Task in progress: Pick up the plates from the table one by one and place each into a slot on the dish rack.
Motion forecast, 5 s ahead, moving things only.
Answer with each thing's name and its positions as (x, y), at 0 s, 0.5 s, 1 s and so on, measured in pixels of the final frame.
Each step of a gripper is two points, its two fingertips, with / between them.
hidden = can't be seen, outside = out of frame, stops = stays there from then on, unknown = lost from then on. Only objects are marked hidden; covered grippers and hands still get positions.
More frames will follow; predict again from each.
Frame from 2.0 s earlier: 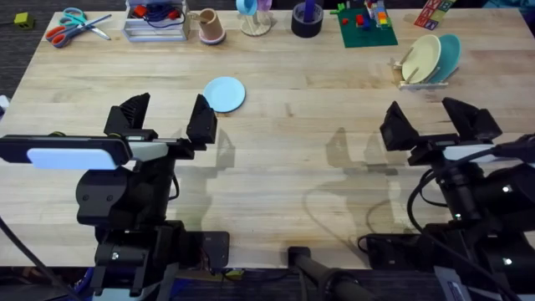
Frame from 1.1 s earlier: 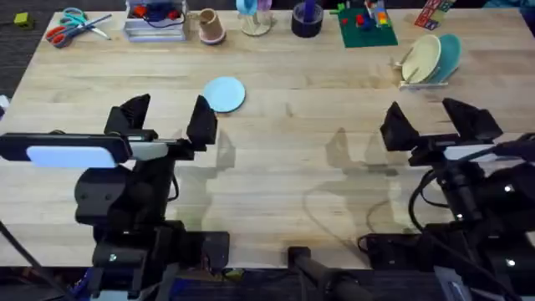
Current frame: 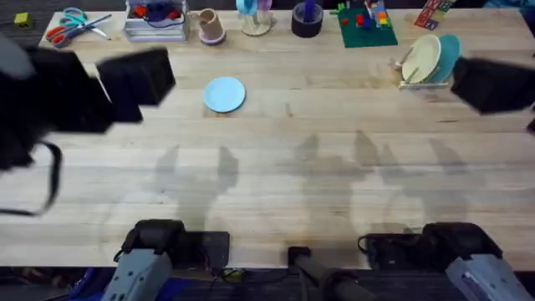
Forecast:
robot's left gripper: (73, 50)/(150, 51) (77, 34)/(153, 35) (91, 37)/(161, 37) (126, 37)/(126, 37) (161, 46)/(161, 46) (171, 44)/(171, 44) (191, 59)/(191, 59) (202, 66)/(202, 66) (209, 76)/(209, 76) (218, 89)/(218, 89) (221, 87)/(221, 87)
robot's right gripper: (465, 60)/outside (470, 34)/outside (466, 34)/outside (466, 34)/outside (465, 39)/outside stops

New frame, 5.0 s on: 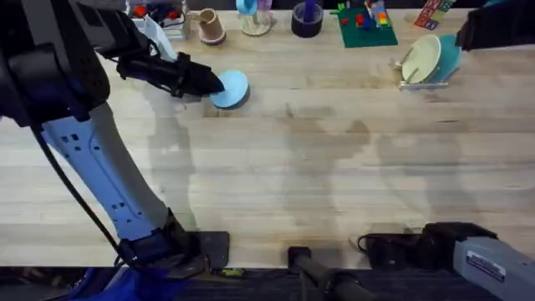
robot's left gripper: (221, 87)/(221, 87) (221, 87)/(221, 86) (214, 79)/(214, 79) (212, 76)/(212, 76) (214, 85)/(215, 85) (220, 86)/(220, 86) stops
robot's right gripper: (465, 39)/outside (465, 39)/outside (465, 39)/outside (465, 39)/outside (465, 39)/outside (465, 39)/outside (462, 39)/(532, 33) (407, 42)/(452, 50) (347, 38)/(382, 52) (283, 41)/(316, 57) (258, 61)/(289, 75)

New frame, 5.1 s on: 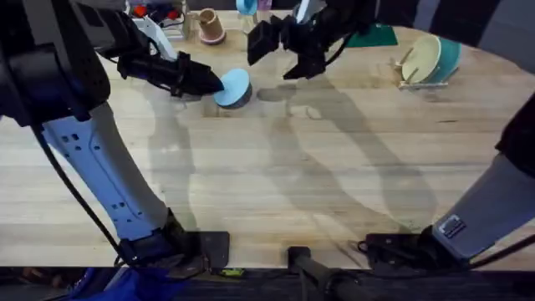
light blue plate: (232, 87) (232, 87) (232, 87) (232, 87) (231, 87) (230, 86) (234, 84) (259, 64) (319, 30) (410, 12) (483, 5)
robot's left gripper: (221, 86)/(221, 86) (221, 86)/(221, 86) (221, 86)/(221, 86) (221, 86)/(221, 86) (220, 85)/(220, 85) (220, 85)/(220, 85) (217, 88)/(217, 88) (190, 57)/(190, 56) (163, 39)/(163, 39) (145, 58)/(145, 58) (132, 67)/(139, 68)
robot's right gripper: (254, 62)/(285, 75) (237, 68)/(268, 81) (227, 74)/(256, 89) (221, 75)/(248, 91) (233, 88)/(233, 88) (233, 88)/(233, 88) (237, 91)/(237, 91) (253, 72)/(253, 72) (319, 31)/(319, 31) (413, 8)/(413, 8) outside

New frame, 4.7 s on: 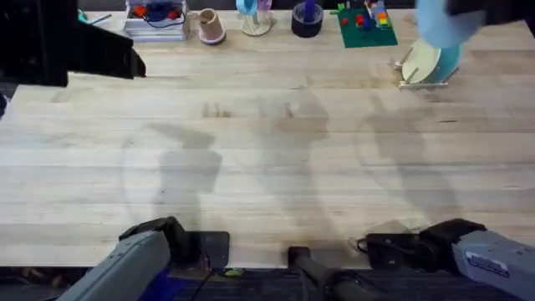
light blue plate: (451, 9) (505, 3) hidden hidden (533, 0) (533, 0) (531, 3) (523, 8) (513, 12) (499, 19) (483, 25)
robot's left gripper: (138, 66)/(138, 66) (108, 67)/(165, 69) stops
robot's right gripper: (460, 5)/(460, 5) outside outside outside outside outside outside outside (527, 11)/(527, 11) (503, 13)/(504, 13) (488, 27)/(488, 27)

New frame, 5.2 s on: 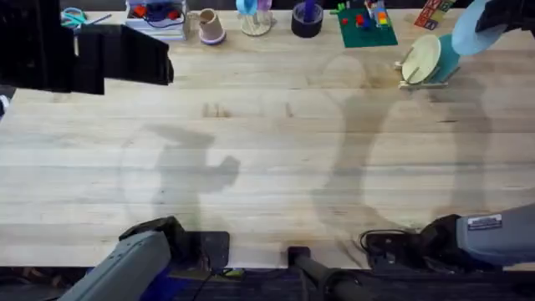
light blue plate: (480, 25) (473, 24) (465, 25) (461, 29) (455, 34) (447, 38) (447, 38) (446, 39) (441, 47) (432, 58) (432, 58)
robot's right gripper: (484, 28)/(485, 28) (481, 28)/(481, 28) (462, 36)/(462, 36) (463, 35)/(463, 35) (452, 42)/(452, 42) (446, 44)/(446, 44) (446, 44)/(446, 44) (445, 44)/(445, 44) (443, 45)/(447, 45) (441, 45)/(448, 45) (448, 41)/(456, 41)

